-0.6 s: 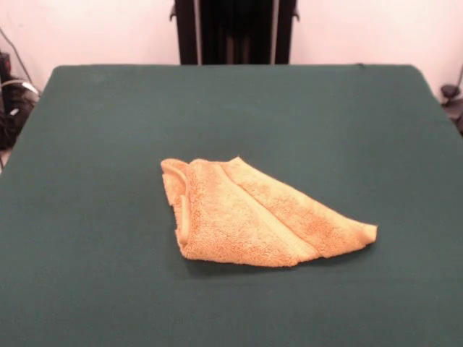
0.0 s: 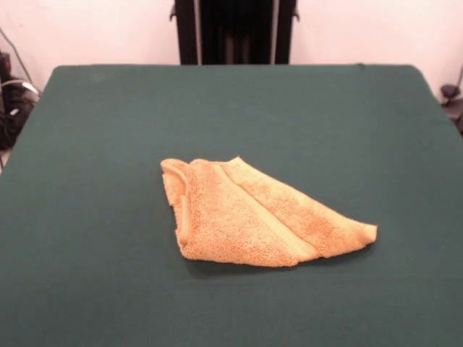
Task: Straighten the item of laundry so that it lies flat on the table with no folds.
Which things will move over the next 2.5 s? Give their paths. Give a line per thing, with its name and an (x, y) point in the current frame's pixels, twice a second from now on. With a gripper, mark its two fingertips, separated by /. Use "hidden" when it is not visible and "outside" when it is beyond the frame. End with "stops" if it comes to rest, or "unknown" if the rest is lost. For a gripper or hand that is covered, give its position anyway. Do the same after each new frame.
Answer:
gripper: outside outside outside outside (324, 13)/(364, 28) (299, 44)/(338, 59)

